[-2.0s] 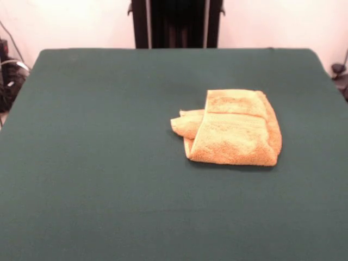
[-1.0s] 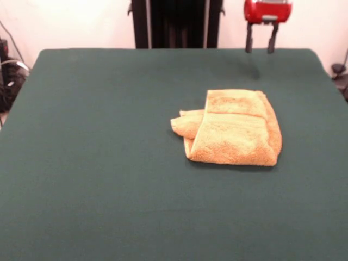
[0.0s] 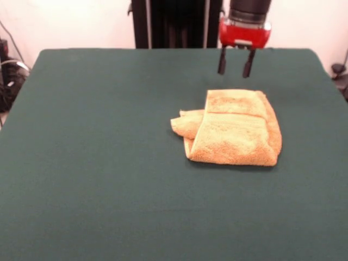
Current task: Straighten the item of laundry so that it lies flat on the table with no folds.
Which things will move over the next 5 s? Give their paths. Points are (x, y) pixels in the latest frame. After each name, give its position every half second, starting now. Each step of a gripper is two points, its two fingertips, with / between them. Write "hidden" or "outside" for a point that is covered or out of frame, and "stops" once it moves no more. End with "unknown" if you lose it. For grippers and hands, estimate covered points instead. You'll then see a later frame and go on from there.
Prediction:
orange towel: (232, 129) (235, 135) (236, 141) (236, 143) (232, 148) (230, 156) stops
robot gripper: (221, 73)/(246, 77) (236, 110)/(265, 113) (236, 136)/(266, 138) (234, 140)/(264, 141) (221, 149)/(256, 150) (222, 176)/(265, 180) (238, 208)/(284, 213) (246, 213)/(290, 217) (235, 180)/(284, 183) (248, 156)/(307, 157) (266, 159)/(322, 160)

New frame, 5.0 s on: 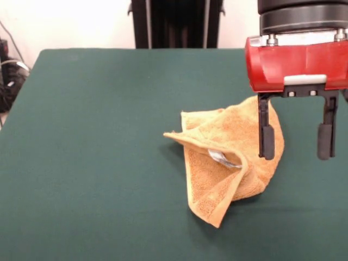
robot gripper: (268, 159)/(325, 159) (250, 160)/(301, 162) (209, 161)/(255, 163) (200, 165)/(245, 168) (208, 175)/(250, 177) (212, 175)/(254, 176) (240, 180)/(283, 180) (261, 182)/(300, 183) (224, 180)/(264, 181) (207, 179)/(247, 181) (232, 184)/(271, 185)

